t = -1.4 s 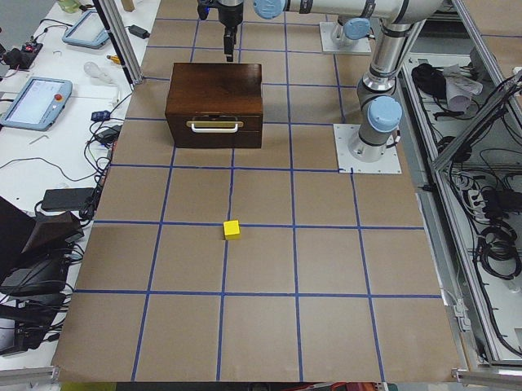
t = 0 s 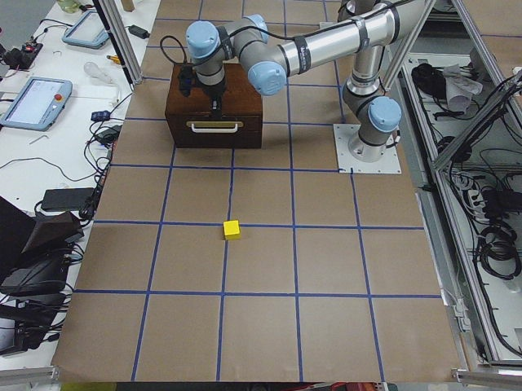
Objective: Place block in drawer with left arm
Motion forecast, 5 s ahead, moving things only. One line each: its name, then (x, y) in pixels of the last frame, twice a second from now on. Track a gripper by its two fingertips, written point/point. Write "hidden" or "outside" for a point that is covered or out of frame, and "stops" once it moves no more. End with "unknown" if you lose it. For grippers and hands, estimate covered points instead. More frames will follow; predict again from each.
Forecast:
robot's left gripper: (220, 120)/(220, 98) (214, 143)/(214, 120) (215, 150)/(215, 128) (215, 150)/(215, 128) (215, 151)/(215, 128) (215, 152)/(215, 130) (217, 152)/(217, 130) (216, 153)/(217, 131) (217, 154)/(217, 132) (217, 156)/(218, 134) (217, 158)/(218, 136)

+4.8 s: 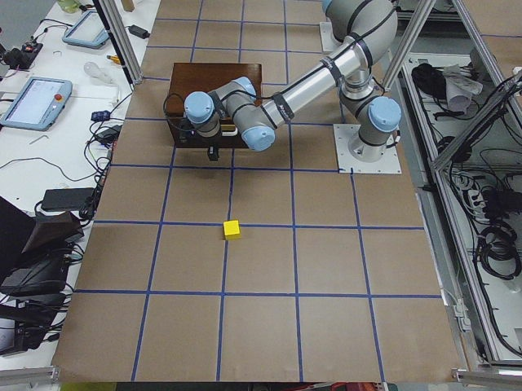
wooden drawer with white handle: (214, 125) (214, 127) (214, 129) (214, 130) (214, 133) (214, 135) stops
robot's left gripper: (217, 157)/(217, 135) (218, 160)/(219, 138) (218, 161)/(219, 139) (219, 165)/(219, 143) (219, 171)/(219, 149) (220, 176)/(220, 153) (219, 181)/(219, 158) (218, 183)/(218, 160) (216, 184)/(218, 160) (212, 179)/(214, 155) (214, 193)/(220, 169)

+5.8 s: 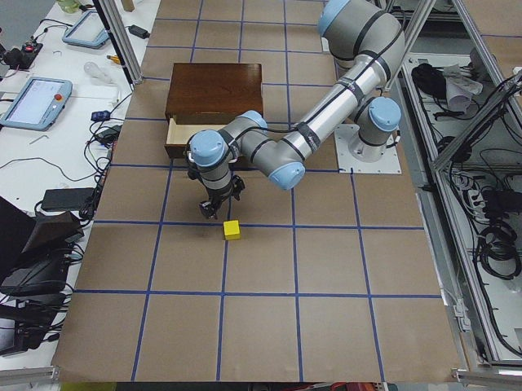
yellow block: (232, 230) (232, 230) (232, 230) (232, 230) (232, 230) (232, 230) (232, 230) (231, 230) (230, 230) (224, 221) (213, 200)
robot's left gripper: (216, 217)/(236, 201) (216, 220)/(241, 212) (217, 225)/(242, 220) (220, 228)/(244, 223) (220, 229)/(244, 225) (221, 231)/(245, 227) (221, 231)/(244, 228) (225, 232)/(239, 230) (225, 232)/(239, 230) (220, 229)/(235, 228) (206, 200)/(222, 200)

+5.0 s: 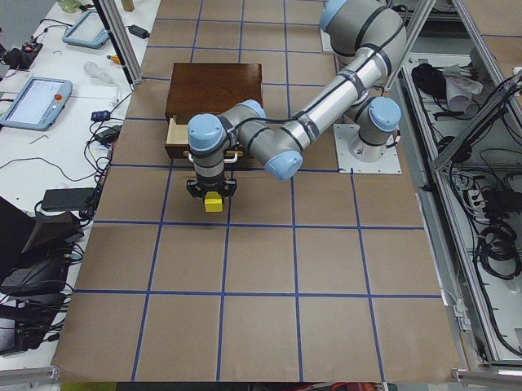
yellow block: (214, 202) (204, 163) (199, 135) (205, 133) (210, 131) (213, 133) stops
robot's left gripper: (207, 203)/(223, 203) (195, 158)/(211, 158) (191, 132)/(207, 132) (202, 132)/(216, 131) (205, 133)/(219, 132) (209, 134)/(223, 134) (210, 135)/(224, 135) (209, 136)/(223, 135) (205, 135)/(224, 134) (202, 127)/(222, 124) (208, 103)/(226, 96)

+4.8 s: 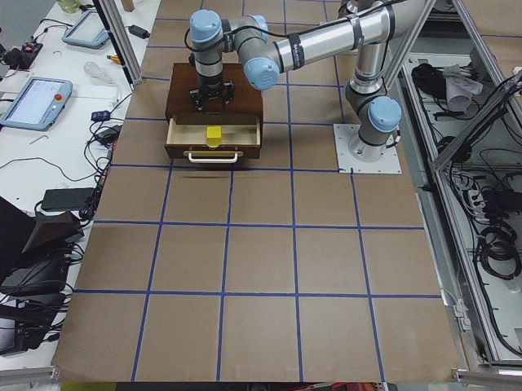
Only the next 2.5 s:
robot's left gripper: (205, 113)/(224, 108) (214, 86)/(230, 77) (223, 74)/(231, 60) (231, 68)/(233, 53) stops

